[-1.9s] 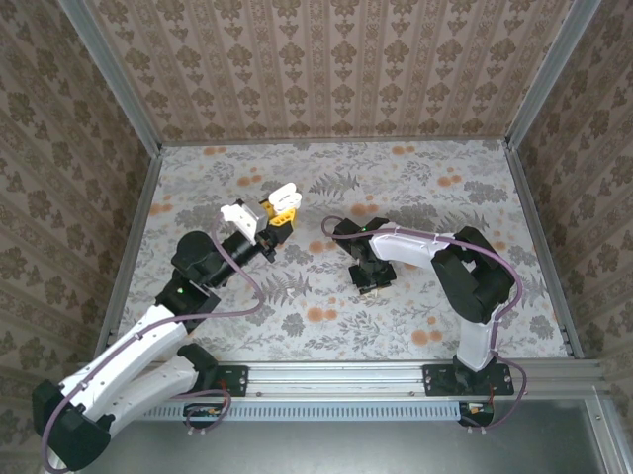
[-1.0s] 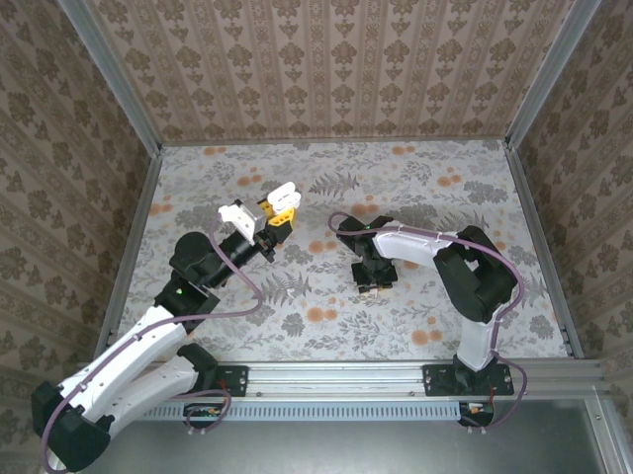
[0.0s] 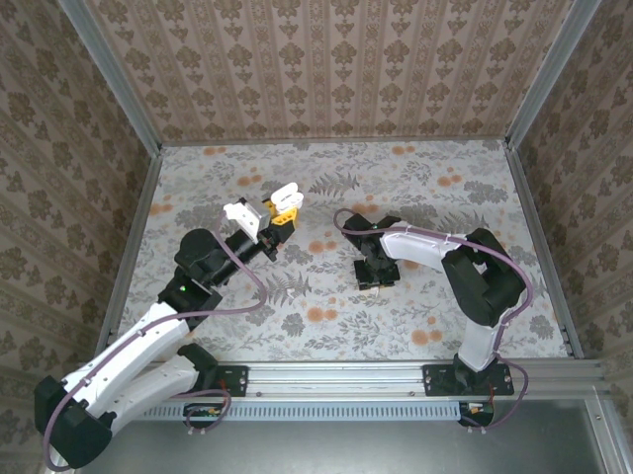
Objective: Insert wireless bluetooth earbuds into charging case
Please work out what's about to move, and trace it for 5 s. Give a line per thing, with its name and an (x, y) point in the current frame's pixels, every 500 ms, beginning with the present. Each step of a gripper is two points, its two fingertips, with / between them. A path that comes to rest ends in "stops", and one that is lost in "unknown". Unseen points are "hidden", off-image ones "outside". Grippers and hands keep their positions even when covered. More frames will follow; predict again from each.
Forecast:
white earbud charging case: (287, 199) (287, 199) (287, 199) (287, 199) (288, 199) (291, 200) (307, 201) (316, 205) (322, 206) (327, 207) (328, 207)
white wireless earbud: (377, 292) (377, 292) (377, 292) (377, 292) (377, 292) (379, 291) hidden hidden hidden (335, 206) hidden
robot's left gripper: (289, 202)/(296, 208) (289, 202)/(296, 208) (289, 202)/(296, 208) (289, 202)/(296, 208) (290, 202)/(297, 208) (293, 203)/(300, 209) (309, 204)/(315, 210) (320, 209)/(325, 215) (329, 212)/(334, 217) stops
robot's right gripper: (366, 287)/(378, 286) (367, 288)/(378, 287) (368, 288)/(378, 287) (368, 288)/(378, 287) (368, 288)/(378, 287) (369, 286)/(378, 285) (368, 247)/(378, 245) (362, 202)/(372, 200) (347, 195)/(357, 192) (340, 193)/(350, 189) (333, 196)/(343, 192)

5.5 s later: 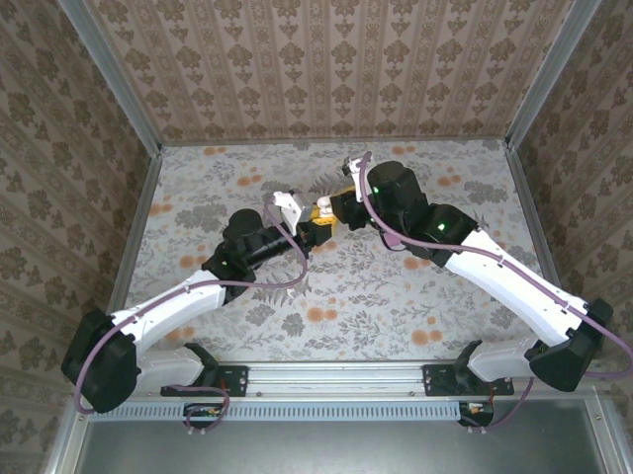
white earbud charging case: (328, 207) (328, 206) (330, 206) (330, 206) (330, 205) (330, 205) (329, 205) (324, 204) (301, 202) (269, 201) (259, 203)
white wireless earbud: hidden hidden hidden hidden hidden (335, 206) (335, 206) (331, 205) (311, 201) (281, 200) (271, 201)
robot's left gripper: (334, 211)/(339, 217) (334, 210)/(339, 216) (334, 210)/(339, 217) (334, 210)/(339, 216) (334, 209)/(339, 216) (334, 209)/(339, 215) (334, 209)/(338, 216) (330, 207)/(335, 214) (302, 202)/(309, 210) (270, 204)/(278, 212) (262, 205)/(271, 213)
robot's right gripper: (332, 197)/(341, 192) (330, 199)/(340, 194) (330, 205)/(342, 198) (326, 209)/(344, 199) (327, 206)/(344, 199) (339, 200)/(346, 199) (339, 201)/(346, 199) (350, 199)/(366, 196) (370, 208)/(385, 214) (308, 261)/(324, 262) (284, 284)/(299, 279)

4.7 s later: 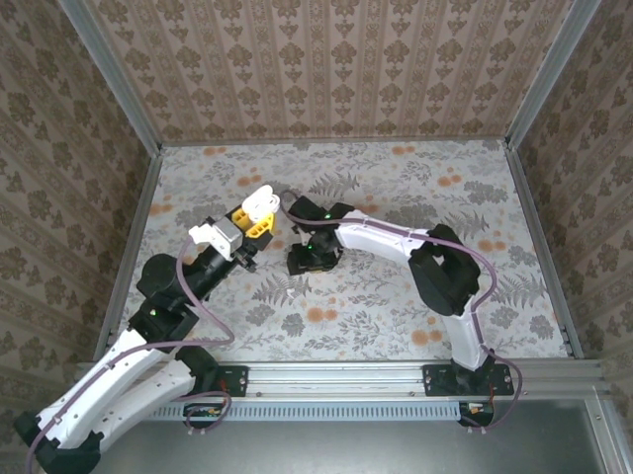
white earbud charging case: (260, 203) (258, 203) (259, 203) (260, 204) (278, 201) (298, 199) stops
white wireless earbud: (272, 201) (270, 201) (271, 201) (272, 202) (289, 201) (309, 199) stops
white wireless earbud: (290, 291) (290, 291) (291, 293) (292, 294) (339, 291) (369, 290) (374, 289) stops
robot's left gripper: (264, 206)/(272, 213) (262, 205)/(271, 213) (263, 205)/(271, 213) (264, 206)/(272, 214) (278, 204)/(286, 212) (303, 202)/(310, 209) stops
robot's right gripper: (293, 273)/(309, 271) (284, 289)/(299, 284) (283, 292)/(296, 287) (286, 291)/(295, 288) (322, 291)/(331, 288) (367, 285)/(377, 286) stops

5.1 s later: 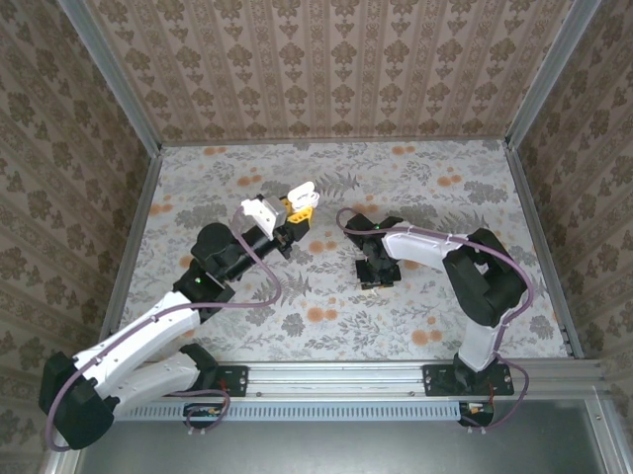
white earbud charging case: (303, 198) (313, 200) (319, 201) (324, 203) stops
white wireless earbud: (313, 198) (321, 200) (327, 202) hidden hidden hidden hidden hidden hidden hidden hidden
robot's left gripper: (305, 200)/(312, 207) (315, 204)/(322, 210) (323, 205)/(330, 211) (328, 207)/(333, 213) (333, 211)/(339, 217) (335, 213)/(340, 219) (335, 211)/(340, 217) (334, 211)/(340, 216) (334, 209)/(339, 215) stops
robot's right gripper: (367, 287)/(377, 286) (367, 256)/(377, 256) (361, 214)/(371, 215) (350, 195)/(359, 196) (326, 196)/(335, 195) (321, 200)/(331, 198) stops

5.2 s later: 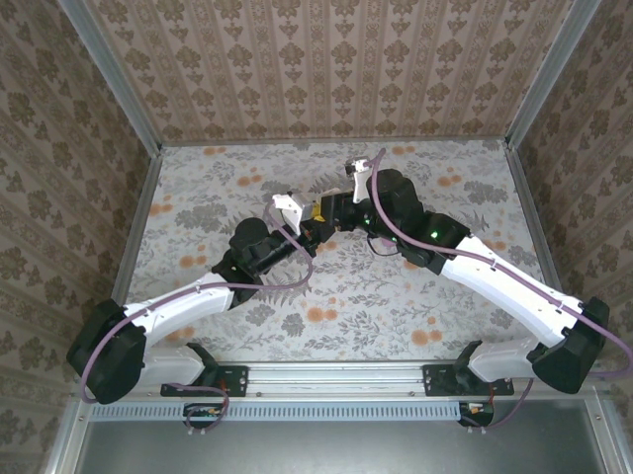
white earbud charging case: (329, 201) (329, 201) (330, 201) (332, 201) (332, 201) (337, 202) (346, 207) (352, 210) (356, 212) stops
white wireless earbud: hidden hidden hidden hidden hidden (348, 204) (353, 209) (359, 213) (363, 215) stops
white wireless earbud: hidden hidden hidden (326, 204) (327, 204) (333, 206) (341, 210) (346, 213) (350, 215) stops
robot's left gripper: (333, 205)/(339, 211) (333, 205)/(339, 211) (334, 206)/(340, 212) (336, 203)/(342, 209) (337, 203)/(342, 210) (340, 204)/(345, 210) (348, 208)/(353, 215) (354, 214)/(359, 222) (360, 217)/(363, 225) stops
robot's right gripper: (319, 201)/(328, 198) (319, 201)/(330, 198) (322, 196)/(335, 194) (326, 199)/(333, 198) (325, 201)/(333, 200) (355, 188)/(370, 187) (404, 185)/(418, 195) (383, 184)/(393, 195) (366, 190)/(376, 200) (359, 190)/(369, 199) (359, 192)/(369, 200)

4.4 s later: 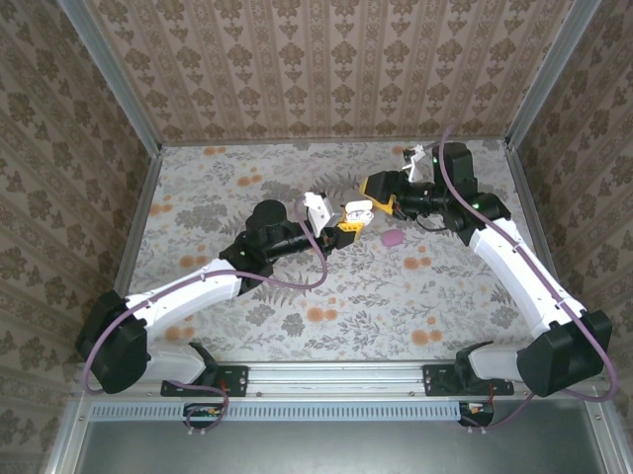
white earbud charging case: (359, 213) (359, 213) (358, 212) (357, 213) (356, 217) (362, 234) (358, 252) (352, 257) stops
robot's left gripper: (360, 216)/(364, 224) (360, 215)/(364, 223) (358, 213)/(363, 221) (357, 211)/(362, 219) (356, 210)/(361, 217) (361, 237)/(366, 241) (361, 255)/(367, 256) (354, 259)/(359, 259) (349, 260)/(357, 259) (338, 258)/(355, 256) (289, 228)/(318, 229)
robot's right gripper: (359, 189)/(369, 199) (359, 192)/(369, 200) (361, 194)/(371, 201) (361, 196)/(371, 203) (373, 194)/(387, 202) (411, 201)/(427, 213) (413, 203)/(429, 216) (413, 204)/(428, 218) (413, 203)/(428, 217) (413, 202)/(428, 217) (430, 206)/(464, 218)

